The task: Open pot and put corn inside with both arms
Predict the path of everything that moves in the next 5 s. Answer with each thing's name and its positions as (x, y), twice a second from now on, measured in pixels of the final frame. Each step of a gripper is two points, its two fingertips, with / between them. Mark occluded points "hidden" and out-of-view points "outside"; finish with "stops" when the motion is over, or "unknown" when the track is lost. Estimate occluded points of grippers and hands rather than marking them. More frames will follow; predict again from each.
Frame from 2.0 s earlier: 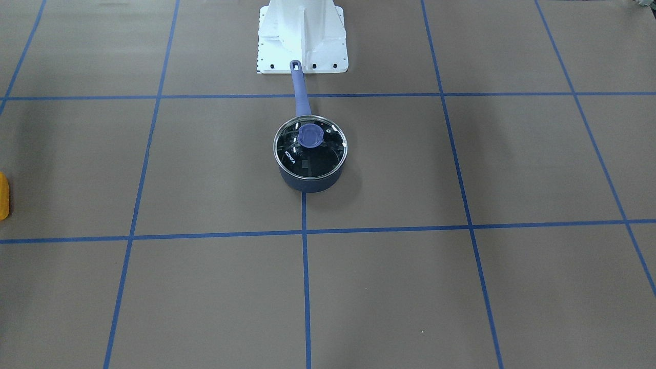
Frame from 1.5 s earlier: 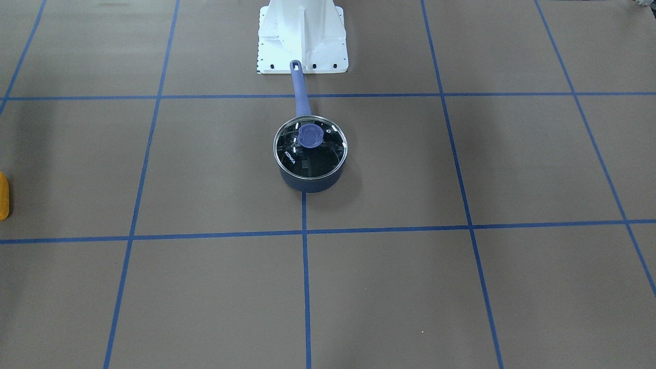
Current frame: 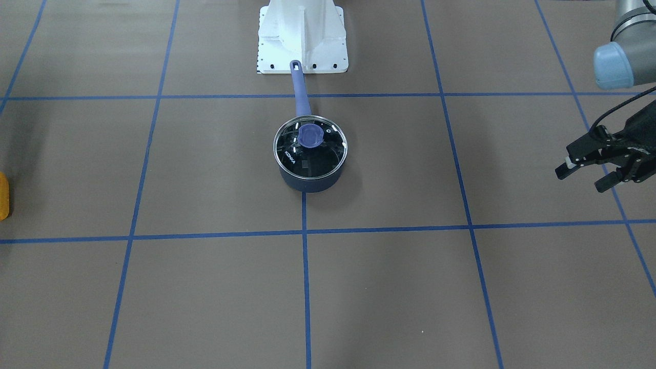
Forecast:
robot's left gripper: (597, 189)/(560, 176) (566, 182)/(529, 171) (558, 181)/(521, 169) (557, 181)/(519, 169) (556, 181)/(518, 169) (556, 181)/(519, 169) (556, 181)/(519, 169) (544, 182)/(507, 171) (482, 178)/(444, 170) (413, 137)/(375, 130) (362, 106)/(323, 99)
robot's right gripper: outside outside outside (2, 193)/outside (7, 194)/outside (6, 199)/outside (5, 200)/outside (9, 202)/outside (4, 208)/outside (3, 214)/outside (5, 219)/outside

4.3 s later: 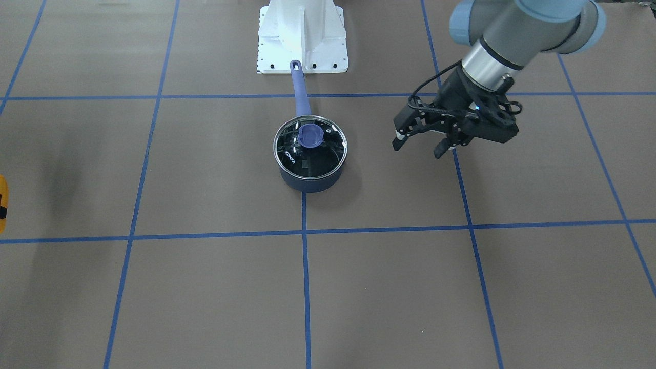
robot's left gripper: (436, 157)/(399, 148) (381, 113)/(342, 107) (340, 106)/(301, 101) (328, 122)/(289, 120) (327, 135)/(289, 132) (329, 145)/(291, 142) (329, 146)/(291, 143) (329, 146)/(293, 143) (328, 144)/(294, 141) (324, 144)/(296, 142) (321, 142)/(296, 140)
robot's right gripper: (3, 211)/outside (4, 217)/outside (6, 220)/outside (6, 220)/outside (6, 220)/outside (9, 219)/outside (9, 219)/outside (8, 220)/outside (10, 222)/outside stops

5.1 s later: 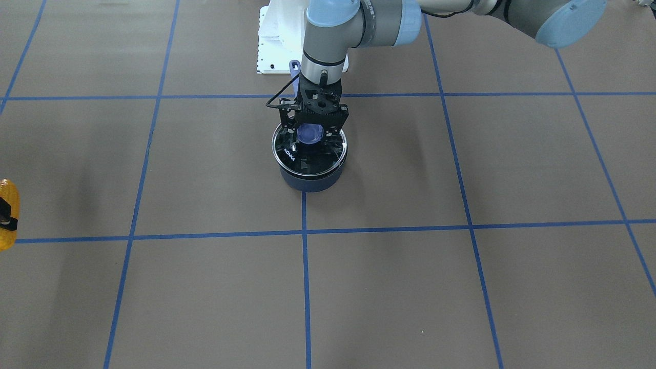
glass lid with blue knob: (310, 146) (345, 145) (380, 145) (422, 150) (476, 169) (503, 170) (511, 166) (520, 162) (523, 163) (526, 164) (528, 169)
yellow corn cob: (6, 214) (50, 209) (94, 204) (151, 192) (236, 168) (281, 153) (293, 149) (304, 146) (313, 154) (321, 161) (320, 160)
robot's left gripper: (320, 140)/(296, 138) (340, 129)/(314, 125) (394, 136)/(369, 130) (454, 153)/(429, 146) (495, 177)/(473, 168) (522, 170)/(500, 161) (529, 166)/(508, 158) (534, 164)/(513, 156) (538, 163)/(517, 155) (543, 167)/(521, 160) (544, 173)/(522, 166)
robot's right gripper: (13, 223)/outside (32, 228)/(9, 231) (103, 216)/(81, 218) (185, 198)/(164, 197) (257, 177)/(236, 175) (301, 156)/(282, 155) (313, 149)/(296, 148) (315, 150)/(297, 149) (327, 153)/(289, 150) (321, 164)/(280, 162) (316, 168)/(272, 167)

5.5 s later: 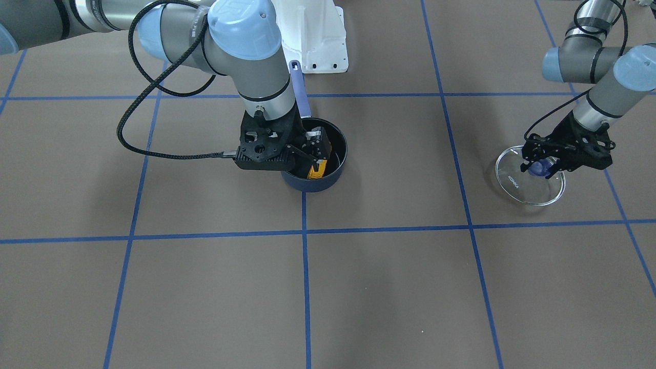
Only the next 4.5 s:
robot's left gripper: (544, 177)/(523, 171) (543, 180)/(522, 174) (541, 181)/(520, 174) (546, 182)/(517, 173) (544, 178)/(512, 166) (591, 167)/(559, 152) outside/(620, 145) outside outside outside
robot's right gripper: (315, 169)/(272, 167) (315, 169)/(271, 168) (314, 169)/(271, 168) (311, 173)/(267, 171) (280, 185)/(234, 185) (137, 213)/(87, 219) outside outside outside outside

